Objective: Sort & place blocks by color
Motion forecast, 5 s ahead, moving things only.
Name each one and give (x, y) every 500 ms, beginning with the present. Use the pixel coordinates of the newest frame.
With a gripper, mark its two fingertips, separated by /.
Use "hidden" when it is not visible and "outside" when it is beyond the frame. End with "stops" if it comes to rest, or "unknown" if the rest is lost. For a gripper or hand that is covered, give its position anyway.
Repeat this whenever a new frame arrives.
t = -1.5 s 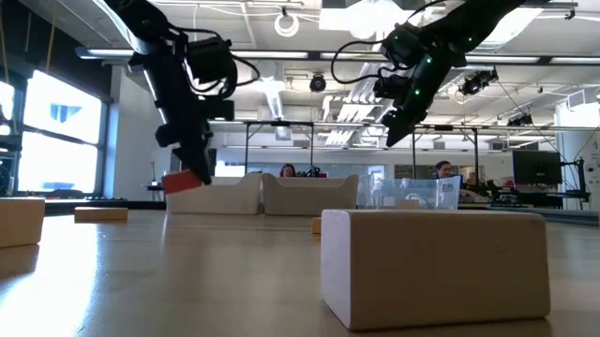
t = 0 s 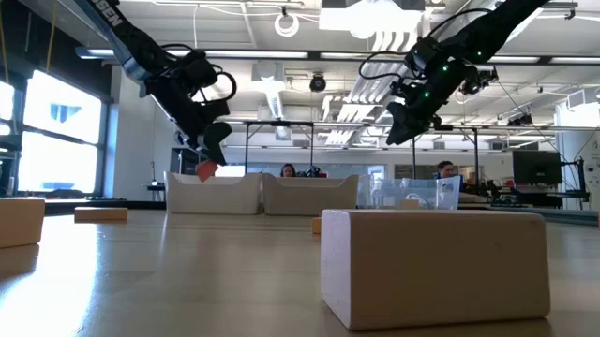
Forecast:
small wooden cube: (409, 207) (409, 207) (409, 207) (409, 207) (409, 207) (409, 207) (409, 207) (409, 207) (400, 186) (366, 156) (331, 148)
robot's left gripper: (225, 164)/(225, 164) (226, 166)/(226, 166) (226, 161)/(231, 162) (237, 143)/(245, 143) (244, 143)/(251, 143) (244, 143)/(250, 144) (244, 143)/(250, 144) (244, 143)/(250, 144) (244, 143)/(250, 144) (243, 143)/(250, 144) (239, 153)/(245, 153)
robot's right gripper: (387, 144)/(394, 145) (387, 148)/(396, 152) (384, 148)/(393, 152) (389, 143)/(398, 144) (394, 168)/(404, 170) (399, 187)/(409, 188) (404, 203)/(414, 202) (406, 206)/(412, 205) (401, 188)/(406, 189) (357, 149)/(362, 152) (319, 130)/(324, 133)

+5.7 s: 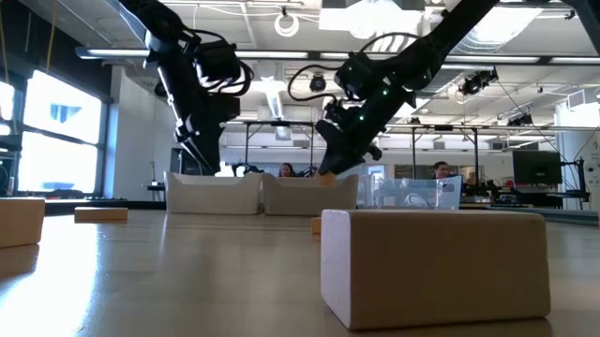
flat wooden block: (101, 214) (101, 214) (101, 214) (101, 214) (101, 214) (101, 214) (101, 214) (101, 214) (132, 207) (232, 168) (265, 136)
robot's left gripper: (213, 172)/(218, 172) (192, 178)/(197, 178) (172, 163)/(177, 161) (133, 181)/(138, 181) (122, 188)/(127, 187) (119, 195)/(125, 193) (110, 203)/(116, 203) (97, 219)/(100, 222) (133, 208)/(135, 209) (234, 170)/(238, 168) (278, 133)/(283, 130)
robot's right gripper: (322, 174)/(328, 175) (317, 170)/(329, 172) (314, 157)/(327, 159) (307, 155)/(319, 158) (308, 156)/(319, 158) (308, 156)/(319, 158) (308, 156)/(319, 158) (312, 151)/(322, 153) (321, 142)/(330, 144) (332, 147)/(339, 148) (343, 133)/(353, 134)

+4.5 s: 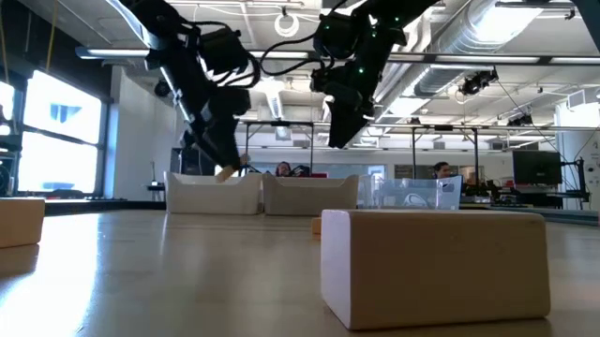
flat wooden block: (232, 168) (265, 136) (285, 131) (291, 157) hidden hidden hidden hidden hidden hidden hidden
robot's left gripper: (234, 170)/(238, 168) (278, 133)/(283, 130) (284, 131)/(288, 128) (292, 160)/(298, 158) (289, 170)/(298, 167) (283, 150)/(294, 144) (279, 122)/(287, 113) (285, 106)/(290, 90) (286, 92)/(291, 67) (280, 74)/(281, 40) (268, 73)/(270, 36)
robot's right gripper: (332, 147)/(339, 148) (343, 133)/(353, 134) (346, 112)/(357, 114) (349, 113)/(360, 117) (362, 125)/(373, 132) (405, 121)/(411, 131) (481, 104)/(476, 116) outside/(561, 93) outside outside outside

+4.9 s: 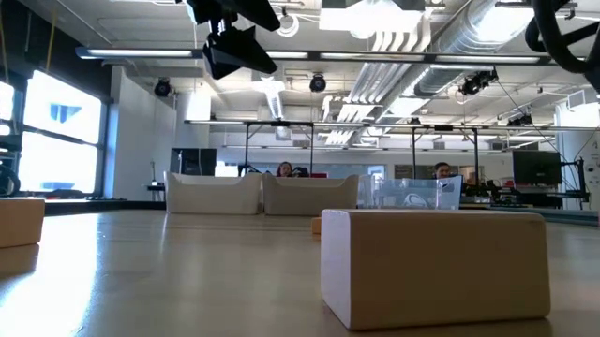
pale rectangular block: hidden hidden hidden (520, 152) (430, 126) (416, 127) (414, 159) (408, 191) (403, 203) stops
robot's left gripper: (274, 69)/(277, 31) (240, 96)/(243, 66) (182, 120)/(176, 107) (133, 111)/(112, 93) (124, 108)/(109, 89) (104, 109)/(103, 87) (97, 111)/(97, 91) (84, 109)/(89, 88) (31, 100)/(54, 75) outside/(17, 88) outside
robot's right gripper: outside outside outside (515, 157)/(511, 158) (419, 129)/(423, 128) (401, 127)/(407, 126) (405, 157)/(412, 156) (404, 186)/(415, 183) (396, 159)/(415, 157) (386, 130)/(404, 131) (381, 126)/(398, 128)

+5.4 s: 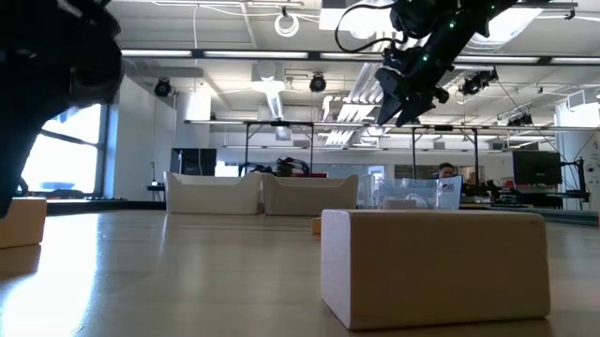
thick wooden block: (16, 223) (36, 218) (56, 213) (162, 186) (245, 165) (292, 146) (290, 139) (292, 134) (292, 152) hidden hidden
robot's left gripper: outside outside (41, 230)/(47, 234) (162, 197)/(168, 199) (246, 173)/(253, 173) (293, 153)/(300, 151) (295, 142)/(303, 140) (294, 136)/(301, 132) (293, 160)/(300, 158) (288, 166)/(300, 163) (289, 151)/(303, 145)
robot's right gripper: (378, 125)/(395, 126) (372, 119)/(386, 121) (370, 108)/(381, 117) (415, 101)/(418, 119) (456, 84)/(455, 112) (491, 71)/(487, 107) (501, 62)/(504, 102) (537, 39)/(541, 90) (577, 3)/(574, 72) outside outside

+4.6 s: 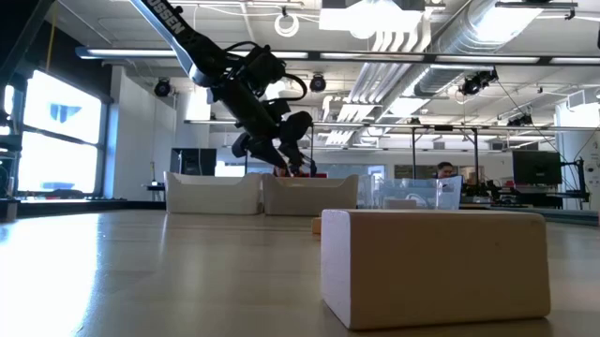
red block: (598, 220) (598, 220) (598, 220) (598, 220) (598, 220) (598, 220) hidden (593, 104) (500, 48) (388, 12) (347, 39)
robot's left gripper: (287, 166)/(301, 163) (285, 146)/(300, 140) (253, 121)/(267, 114) (247, 119)/(261, 114) (247, 119)/(261, 115) (247, 119)/(261, 115) (247, 120)/(261, 115) (255, 119)/(267, 110) (268, 106)/(270, 91) (277, 89)/(269, 74) (295, 55)/(282, 37)
robot's right gripper: outside outside outside outside outside outside outside outside (546, 45)/(529, 61) (396, 23)/(391, 35) (356, 63)/(354, 67)

